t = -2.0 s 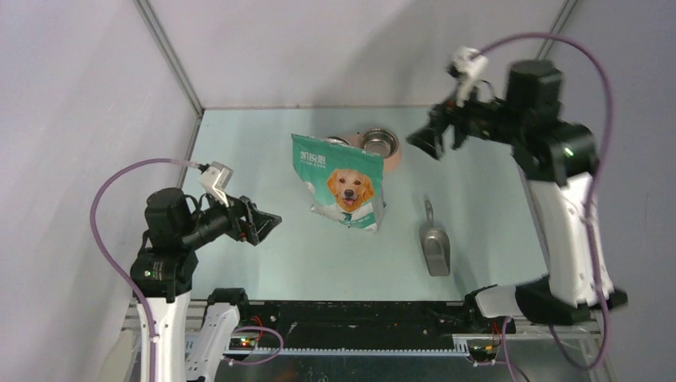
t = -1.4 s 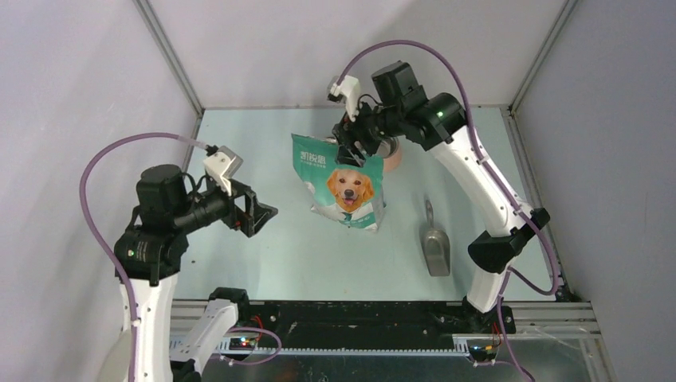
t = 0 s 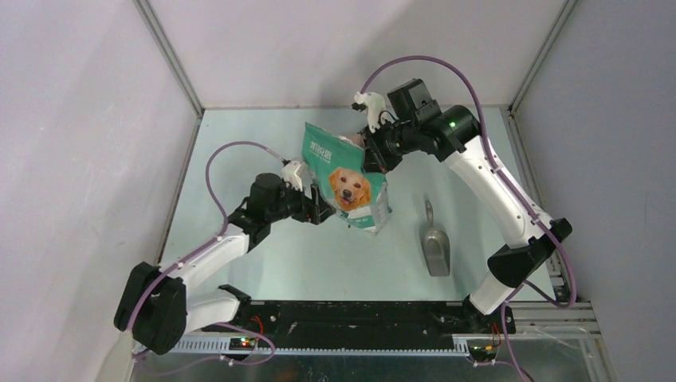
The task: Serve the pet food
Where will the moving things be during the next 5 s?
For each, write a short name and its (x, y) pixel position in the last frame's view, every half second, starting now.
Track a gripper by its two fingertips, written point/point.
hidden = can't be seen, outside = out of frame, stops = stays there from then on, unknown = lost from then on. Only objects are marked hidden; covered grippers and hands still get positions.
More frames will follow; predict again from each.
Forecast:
teal dog food bag: (346, 180) (359, 187) stops
robot's left gripper: (316, 203)/(334, 209) (308, 184)/(329, 191) (286, 127)/(312, 146) (302, 150)/(320, 167) (295, 158)/(313, 179) (295, 152)/(315, 171) (310, 129)/(329, 135) (318, 130)/(333, 125) (326, 138)/(334, 135) (332, 143)/(334, 142) (335, 142)/(335, 142)
robot's right gripper: (362, 171)/(362, 171) (339, 182)/(349, 174) (351, 119)/(360, 115) (352, 135)/(359, 132) (349, 140)/(356, 137) (349, 142)/(353, 140) (352, 139)/(354, 139) (346, 145)/(349, 144) (340, 156)/(340, 156) (338, 142)/(349, 138) (336, 141)/(344, 139)

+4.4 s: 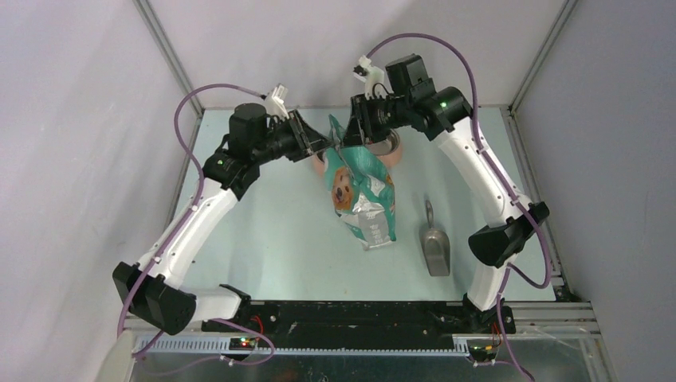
robot's left gripper: (331, 144)/(333, 143) (335, 142)/(335, 142) (334, 142)/(334, 142) (323, 136)/(323, 136) (326, 129)/(340, 125) (345, 127)/(355, 124) (344, 132)/(351, 130) (345, 136)/(348, 135) (345, 142)/(349, 140) (351, 143)/(351, 143) (337, 150)/(337, 150)
robot's right gripper: (341, 145)/(346, 143) (336, 141)/(345, 138) (336, 140)/(337, 140) (348, 131)/(348, 131) (359, 127)/(359, 127) (356, 139)/(359, 137) (353, 142)/(353, 141) (353, 142)/(353, 142) (354, 138)/(354, 138) (356, 134)/(356, 134) (357, 126)/(365, 119)

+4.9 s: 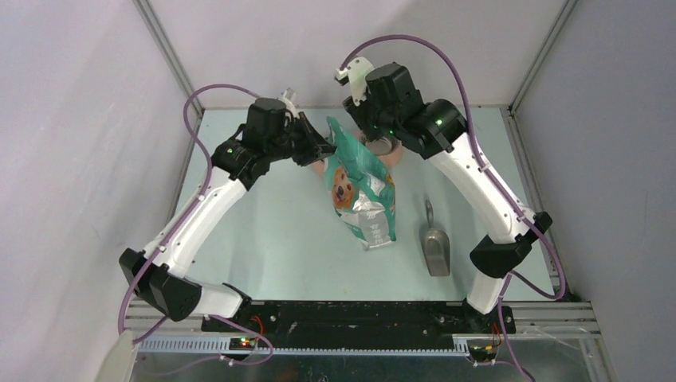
robot's left gripper: (337, 150)/(337, 150) (344, 151)/(344, 151) (345, 152)/(345, 152) (347, 151)/(347, 151) (345, 144)/(345, 144) (332, 155)/(332, 155) (317, 139)/(335, 136) (316, 145)/(333, 153) (317, 149)/(333, 156) (316, 149)/(332, 156) (312, 147)/(329, 151)
robot's right gripper: (360, 124)/(366, 119) (334, 143)/(347, 134) (340, 149)/(347, 145) (349, 144)/(349, 144) (349, 137)/(349, 137) (369, 109)/(369, 109) (366, 108)/(380, 98) (353, 137)/(360, 133) (352, 148)/(358, 143) (351, 157)/(359, 149) (361, 154)/(366, 148)

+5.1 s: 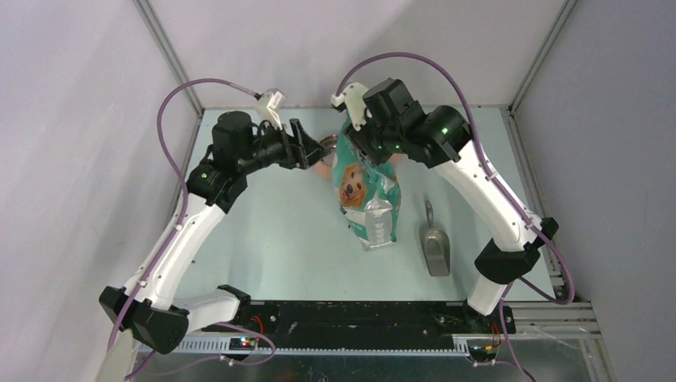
robot's left gripper: (313, 147)/(329, 150) (329, 142)/(340, 139) (316, 106)/(335, 111) (279, 146)/(301, 163) (271, 150)/(294, 166) (271, 153)/(294, 168) (273, 157)/(295, 171) stops
robot's right gripper: (363, 154)/(370, 146) (362, 144)/(369, 139) (365, 118)/(377, 111) (354, 140)/(364, 134) (354, 145)/(364, 138) (366, 130)/(370, 127) (362, 122)/(368, 119) (354, 128)/(358, 126) (354, 137)/(358, 135) (349, 133)/(353, 131) (350, 128)/(357, 123)

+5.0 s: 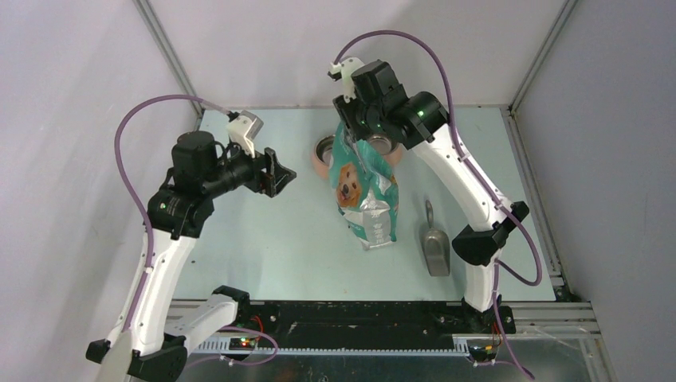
robot's left gripper: (274, 161)/(295, 173) (275, 163)/(295, 175) (290, 140)/(310, 144) (333, 128)/(348, 120) (339, 132)/(353, 123) (341, 134)/(352, 127) (341, 137)/(351, 131) (341, 136)/(351, 130) (340, 141)/(349, 135) (344, 139)/(353, 134) (348, 142)/(350, 141)
robot's right gripper: (348, 129)/(356, 124) (344, 132)/(347, 130) (349, 130)/(349, 130) (354, 128)/(354, 128) (358, 137)/(362, 134) (357, 141)/(363, 137) (354, 138)/(360, 135) (349, 142)/(353, 139) (351, 141)/(355, 139) stops

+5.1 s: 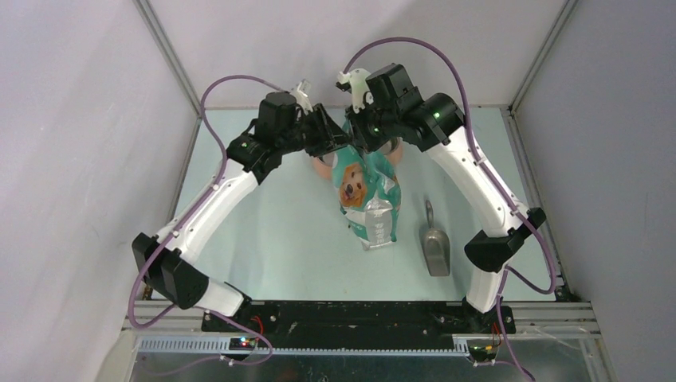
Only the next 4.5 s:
robot's left gripper: (348, 144)/(354, 141) (356, 141)/(356, 141) (339, 149)/(339, 149) (344, 135)/(344, 135) (344, 132)/(354, 130) (342, 131)/(342, 131) (330, 111)/(334, 111) (337, 147)/(337, 184) (362, 153)/(358, 161) (317, 170)/(317, 170)
robot's right gripper: (355, 143)/(355, 143) (360, 141)/(360, 141) (368, 126)/(368, 126) (363, 128)/(370, 121) (365, 128)/(365, 128) (364, 129)/(364, 129) (374, 126)/(374, 126) (370, 130)/(370, 130) (366, 135)/(366, 135) (354, 134)/(354, 134)

